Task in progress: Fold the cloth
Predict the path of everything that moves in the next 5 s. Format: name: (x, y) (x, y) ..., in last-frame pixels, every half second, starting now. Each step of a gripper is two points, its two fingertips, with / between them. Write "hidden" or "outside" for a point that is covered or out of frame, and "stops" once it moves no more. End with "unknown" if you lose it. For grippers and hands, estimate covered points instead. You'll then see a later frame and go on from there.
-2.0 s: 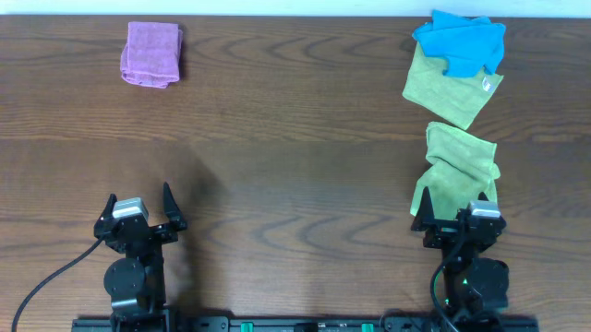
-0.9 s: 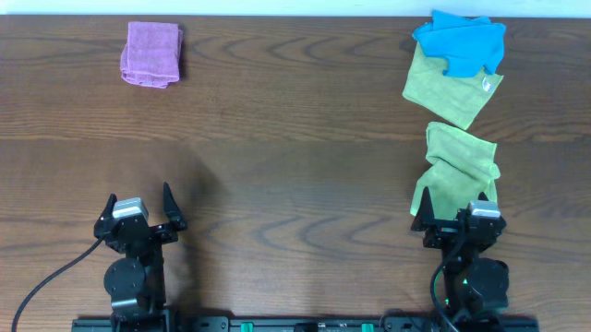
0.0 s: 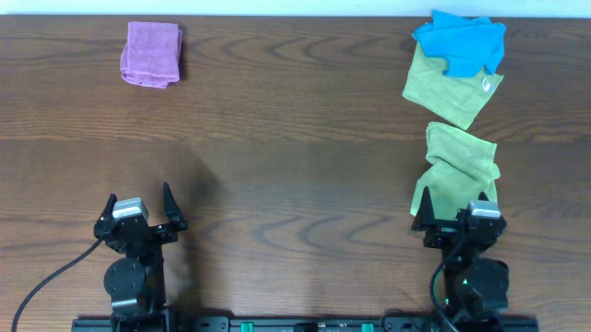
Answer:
light green cloth: (455, 178) (455, 178) (455, 178) (455, 178) (455, 178) (455, 178) (455, 178) (456, 179) (458, 181) (398, 108) (343, 65)
robot's right gripper: (428, 188)/(480, 193) (486, 171)/(537, 195) (490, 77)/(545, 99) (439, 73)/(488, 81) (420, 68)/(470, 64) (437, 56)/(484, 62) (433, 127)/(478, 132) (432, 162)/(470, 165) (447, 166)/(447, 166) (401, 62)/(401, 62) (330, 56)/(330, 56)

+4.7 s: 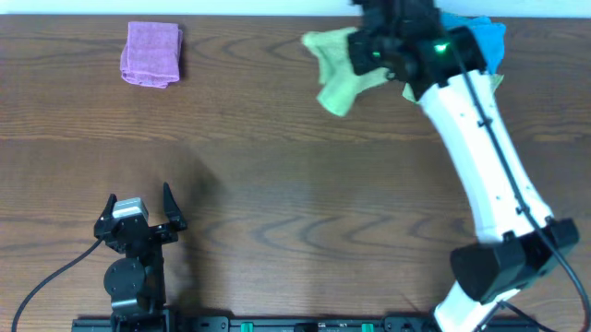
light green cloth: (345, 66) (341, 64) (336, 86) (331, 124) (331, 124) (331, 124) (322, 128) (255, 133) (241, 141) stops
robot's right gripper: (354, 38)/(354, 38) (327, 50)/(327, 50) (287, 90)/(287, 90) (309, 82)/(356, 53) (329, 136)/(363, 115) (325, 121)/(349, 107) (325, 136)/(325, 136) (288, 121)/(321, 94) (288, 167)/(312, 142) (277, 173)/(297, 150) (273, 168)/(293, 147)

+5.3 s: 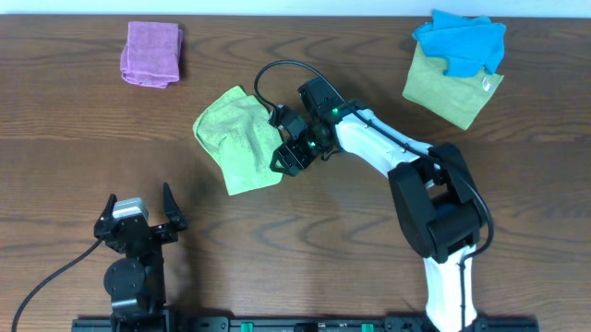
light green cloth: (241, 141) (248, 140) (261, 139) (293, 130) (300, 106) (292, 135) (284, 162) stops
robot's left gripper: (116, 196)/(165, 185) (116, 196)/(165, 185) (116, 196)/(165, 185) (116, 196)/(165, 185) (116, 196)/(165, 185) (116, 196)/(165, 185) (116, 196)/(165, 185) (116, 196)/(165, 185) (132, 195)/(171, 182) (140, 191)/(170, 178) (160, 182)/(192, 176)
robot's right gripper: (271, 168)/(289, 151) (281, 161)/(281, 161) (319, 130)/(319, 130) (336, 116)/(336, 116) (289, 59)/(289, 59) (254, 86)/(254, 86) (305, 111)/(343, 81) (300, 111)/(332, 89) (287, 115)/(318, 94) (348, 119)/(394, 97) (413, 202)/(474, 175)

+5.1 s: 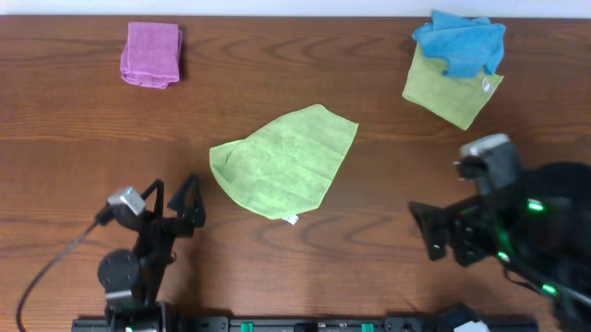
light green cloth: (284, 162) (284, 162) (284, 162) (284, 162) (284, 162) (285, 162) (280, 161) (269, 159) (270, 164) stops
robot's left gripper: (161, 178)/(194, 173) (182, 130)/(215, 123) (206, 150)/(236, 142) (191, 146)/(229, 148) (197, 147)/(229, 151) (210, 153)/(229, 156) (218, 155)/(219, 155) (196, 152)/(197, 152) (199, 183)/(200, 183) (214, 182)/(215, 182) (210, 182)/(211, 182)
robot's right gripper: (406, 204)/(466, 180) (370, 204)/(418, 193) (369, 194)/(418, 184) (367, 196)/(415, 186) (366, 198)/(414, 188) (366, 198)/(414, 188) (365, 201)/(412, 191) (359, 192)/(395, 185) (333, 158)/(346, 156) (332, 155)/(332, 155) (316, 137)/(316, 137)

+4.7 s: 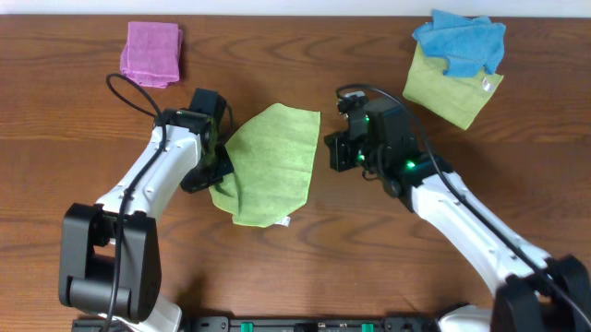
light green cloth: (270, 166) (270, 167) (271, 167) (276, 166) (291, 162) (300, 160) (298, 158) (293, 152) stops
robot's left gripper: (210, 182)/(211, 182) (213, 189)/(214, 189) (216, 195)/(217, 195) (217, 192)/(218, 192) (225, 181)/(225, 180) (227, 174)/(228, 173) (221, 184)/(222, 184) (179, 160)/(215, 139) (178, 148)/(212, 127) (202, 141)/(230, 127) (235, 140)/(241, 138)
robot's right gripper: (325, 139)/(325, 139) (311, 131)/(311, 131) (299, 130)/(299, 130) (300, 136)/(300, 136) (313, 135)/(313, 135) (350, 123)/(350, 123) (351, 123)/(351, 123) (352, 125)/(352, 125) (352, 126)/(352, 126) (352, 123)/(352, 123) (341, 134)/(341, 134)

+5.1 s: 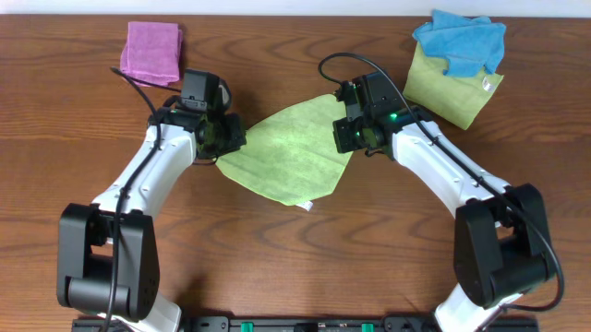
light green cloth: (291, 151) (291, 151) (291, 151) (290, 148) (286, 140) (286, 147) (290, 167) (293, 183) (294, 187) (295, 191) (295, 194)
robot's left gripper: (238, 140)/(239, 139) (237, 150)/(237, 150) (235, 148)/(236, 148) (233, 149)/(233, 149) (229, 124)/(230, 124) (229, 136)/(230, 136) (234, 165)/(234, 165) (234, 200)/(234, 200) (233, 196)/(234, 195) (238, 150)/(239, 150) (236, 148)/(255, 153)
robot's right gripper: (340, 133)/(340, 133) (338, 132)/(338, 132) (336, 138)/(336, 138) (336, 138)/(336, 138) (329, 124)/(329, 124) (331, 131)/(331, 131) (336, 157)/(336, 157) (342, 184)/(342, 184) (350, 190)/(350, 190) (349, 166)/(349, 166) (350, 169)/(350, 169)

